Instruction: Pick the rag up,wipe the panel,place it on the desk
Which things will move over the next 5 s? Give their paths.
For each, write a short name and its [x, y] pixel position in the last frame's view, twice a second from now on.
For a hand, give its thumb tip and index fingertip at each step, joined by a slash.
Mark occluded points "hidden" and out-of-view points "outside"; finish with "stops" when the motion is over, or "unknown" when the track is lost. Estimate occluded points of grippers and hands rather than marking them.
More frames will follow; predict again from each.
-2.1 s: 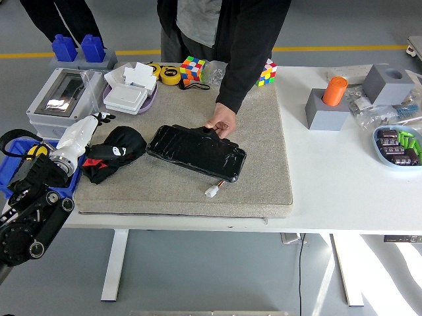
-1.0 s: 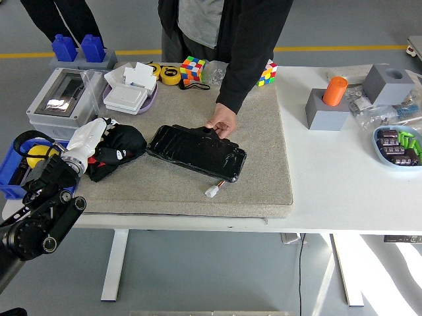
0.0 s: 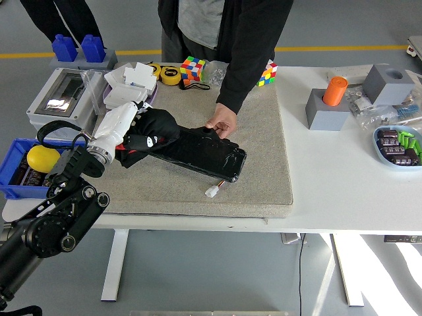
black rag with red patch: [147, 136] [153, 142] [178, 152] [206, 165] [209, 163] [190, 153] [152, 136] [144, 136] [176, 147] [204, 160] [225, 169]
white and black robot hand: [164, 140]/[154, 111] [169, 146]/[160, 118] [194, 158]/[190, 129] [221, 174]/[222, 143] [223, 171]/[224, 141] [204, 159]/[202, 129] [168, 139]/[160, 110] [160, 138]/[150, 110] [192, 152]/[188, 123] [220, 169]/[221, 138] [241, 179]/[245, 149]

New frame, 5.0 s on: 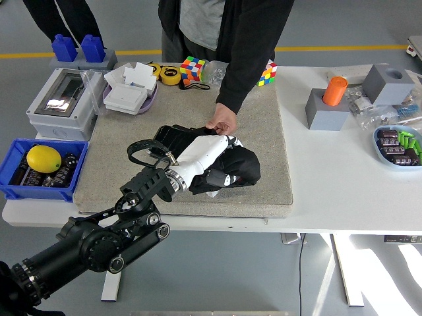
black rag with red patch: [225, 169] [209, 159] [173, 143] [146, 131] [154, 136] [185, 152] [216, 167] [215, 165] [183, 148] [151, 136] [111, 126]
white and black robot hand: [241, 179]/[245, 149] [226, 166]/[227, 136] [190, 147]/[186, 118] [162, 135]/[153, 107] [170, 141]/[163, 112] [202, 159]/[200, 129] [233, 176]/[236, 146] [232, 173]/[233, 143] [199, 153]/[196, 124] [167, 139]/[158, 111] [127, 126]/[113, 99]

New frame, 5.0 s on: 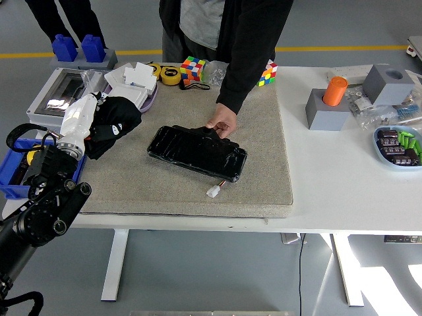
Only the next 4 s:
black rag with red patch: [111, 126] [111, 142] [109, 149] stops
white and black robot hand: [127, 126]/[113, 99] [128, 142]/[113, 115] [121, 129]/[97, 102] [83, 91]/[50, 70] [34, 82]/[12, 73] [30, 84]/[10, 76] [29, 83]/[10, 74] [28, 84]/[10, 76] [26, 84]/[7, 77]

